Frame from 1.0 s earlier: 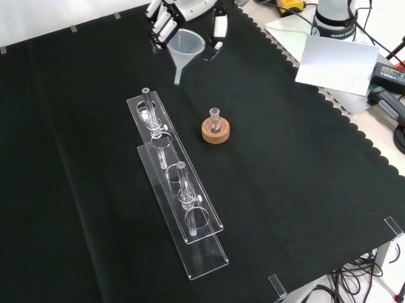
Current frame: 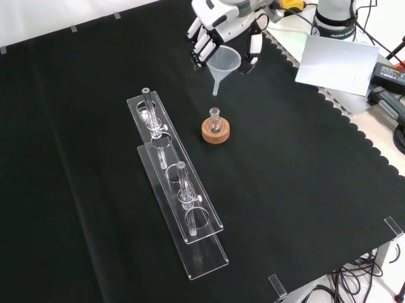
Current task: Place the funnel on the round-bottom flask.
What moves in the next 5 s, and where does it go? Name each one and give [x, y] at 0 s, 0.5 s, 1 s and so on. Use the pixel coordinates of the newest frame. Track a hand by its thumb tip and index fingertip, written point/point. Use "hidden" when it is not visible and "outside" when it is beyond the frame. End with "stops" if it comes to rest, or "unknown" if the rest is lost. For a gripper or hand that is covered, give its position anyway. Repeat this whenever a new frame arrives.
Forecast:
translucent plastic funnel: [222, 66] [224, 74] [222, 81] [220, 86] [219, 90] [219, 93] [218, 96] [217, 99] stops
white five-fingered robot hand: [242, 72]/[199, 69] [244, 80]/[201, 79] [240, 86]/[199, 88] [239, 91]/[198, 92] [238, 95]/[197, 96] [238, 98]/[197, 100] [237, 101]/[197, 104] [236, 103]/[195, 107] [236, 103]/[195, 108] stops

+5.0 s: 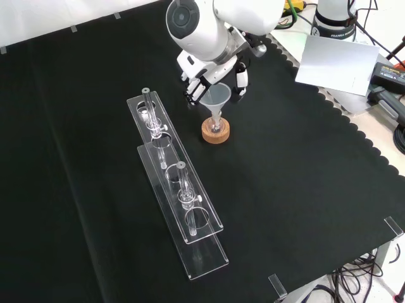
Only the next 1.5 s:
white five-fingered robot hand: [234, 101]/[192, 108] [237, 102]/[189, 108] [242, 102]/[187, 107] [239, 84]/[181, 82]

